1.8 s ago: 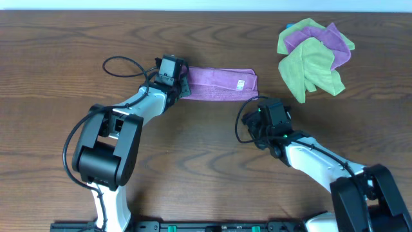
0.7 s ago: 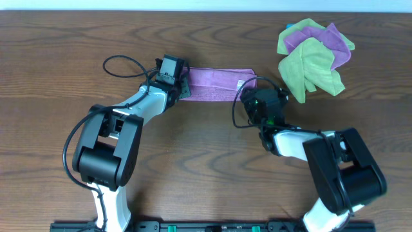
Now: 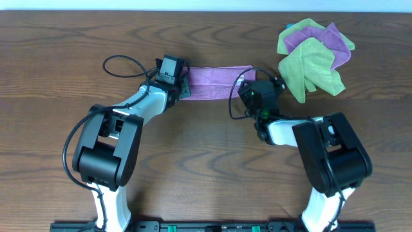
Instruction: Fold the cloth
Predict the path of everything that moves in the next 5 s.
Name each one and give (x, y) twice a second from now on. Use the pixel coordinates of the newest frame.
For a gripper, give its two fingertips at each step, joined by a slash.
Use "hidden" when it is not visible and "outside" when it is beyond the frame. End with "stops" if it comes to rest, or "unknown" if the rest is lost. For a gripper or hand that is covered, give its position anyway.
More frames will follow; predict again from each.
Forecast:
purple cloth: (217, 83) (216, 84) (216, 86) (212, 83) (209, 81) (202, 82) (198, 81) (195, 79) (191, 76) (187, 77) (184, 78)
robot's left gripper: (179, 88)/(180, 88) (179, 89)/(180, 89) (179, 89)/(180, 89) (179, 90)/(179, 89) (179, 90)/(180, 90) (180, 80)/(181, 79) (166, 77)/(167, 77) (144, 74)/(145, 74) (127, 75)/(128, 75) (120, 75)/(121, 75) (116, 76)/(117, 76)
robot's right gripper: (244, 83)/(248, 91) (244, 86)/(244, 86) (238, 88)/(238, 88) (232, 75)/(232, 75) (236, 70)/(236, 70) (233, 70)/(233, 70) (224, 69)/(224, 69) (207, 64)/(207, 64) (193, 72)/(193, 72) (182, 74)/(182, 74) (175, 80)/(175, 80)

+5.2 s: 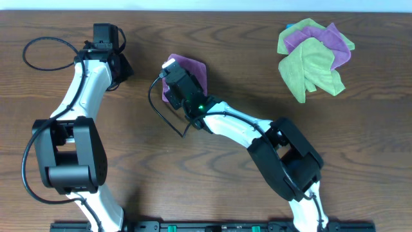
robot's left gripper: (116, 76)/(117, 76) (115, 76)/(116, 76) (113, 75)/(113, 75) (105, 77)/(119, 69) (100, 79)/(121, 66) (118, 94)/(136, 78) (144, 116)/(158, 97) (163, 118)/(175, 99) (163, 111)/(173, 93) (166, 103)/(175, 86) (167, 98)/(174, 86)
robot's right gripper: (175, 80)/(175, 80) (168, 87)/(171, 85) (158, 98)/(170, 88) (150, 106)/(173, 86) (204, 86)/(235, 73) (258, 130)/(291, 123) (273, 145)/(307, 142) stops

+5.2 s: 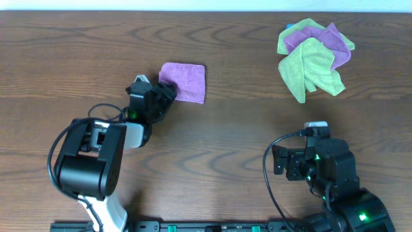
purple cloth: (182, 82) (179, 76) (161, 57) (132, 28) (133, 26) (131, 34) (128, 43) (126, 51) stops
robot's left gripper: (168, 95)/(174, 86) (170, 89)/(170, 88) (145, 44)/(145, 43) (124, 22)/(125, 22) (126, 20)/(127, 20) (113, 37)/(113, 37) (110, 56)/(117, 46) (104, 64)/(115, 50) (88, 62)/(104, 46) (66, 120)/(101, 100) (74, 148)/(112, 135)

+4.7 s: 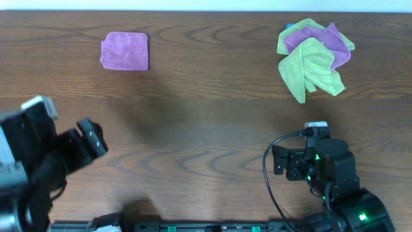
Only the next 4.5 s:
robot's left gripper: (61, 143)/(100, 125) (85, 153)/(121, 145) (91, 166)/(125, 160) (93, 171)/(126, 164) stops
robot's right gripper: (273, 147)/(307, 145) (273, 147)/(307, 145) (273, 147)/(307, 145) (273, 147)/(307, 145) (273, 147)/(307, 145) (273, 147)/(307, 145) (281, 144)/(315, 145) (285, 154)/(317, 154) (285, 158)/(319, 157) (285, 158)/(319, 157)

